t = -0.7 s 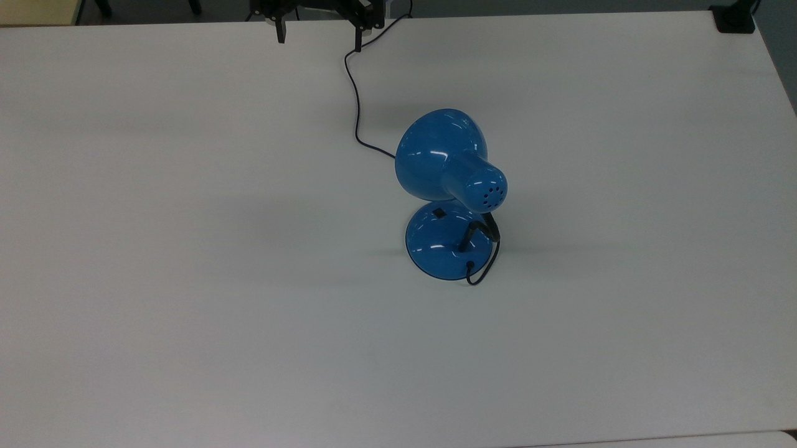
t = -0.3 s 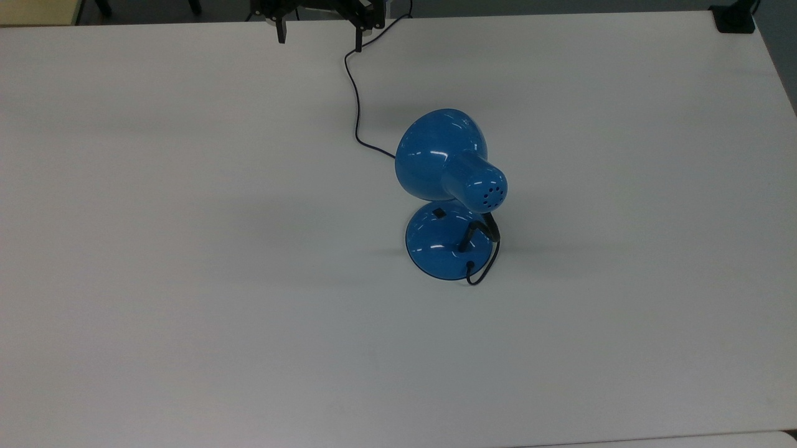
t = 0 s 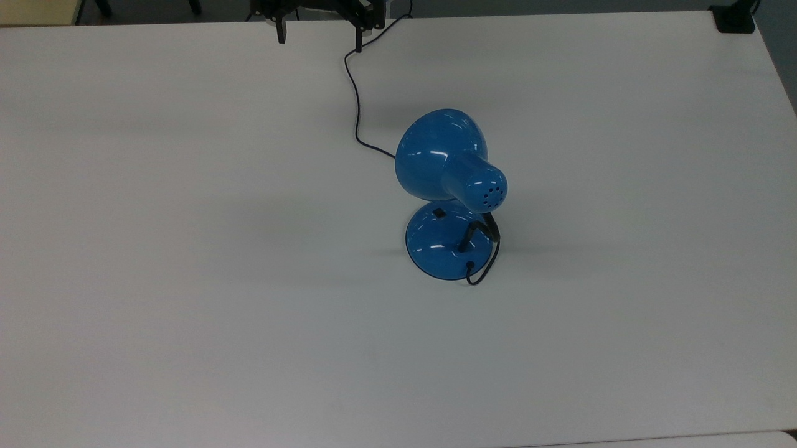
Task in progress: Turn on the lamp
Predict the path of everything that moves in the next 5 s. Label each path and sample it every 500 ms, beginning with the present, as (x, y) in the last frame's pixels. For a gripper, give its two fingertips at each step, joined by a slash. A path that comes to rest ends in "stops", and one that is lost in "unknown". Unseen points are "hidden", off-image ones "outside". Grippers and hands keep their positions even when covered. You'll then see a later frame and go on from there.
gripper: (287, 39)/(355, 48) (293, 45)/(349, 52) (321, 54)/(322, 54) (321, 54)/(322, 54) (323, 60)/(324, 60) (332, 73)/(333, 73) (353, 101)/(354, 101) (376, 139)/(377, 139) (396, 168)/(397, 168) (411, 180)/(411, 180) (418, 194)/(418, 194)

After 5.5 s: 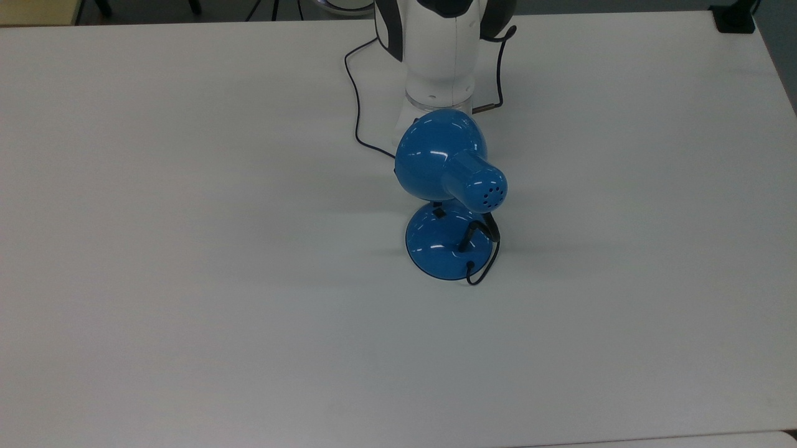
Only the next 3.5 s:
gripper: (433, 208)/(433, 208) (438, 215)/(438, 215) (438, 219)/(439, 219) (439, 222)/(439, 222) (428, 194)/(428, 194) (401, 115)/(401, 115) (345, 80)/(361, 81) (307, 56)/(363, 64)

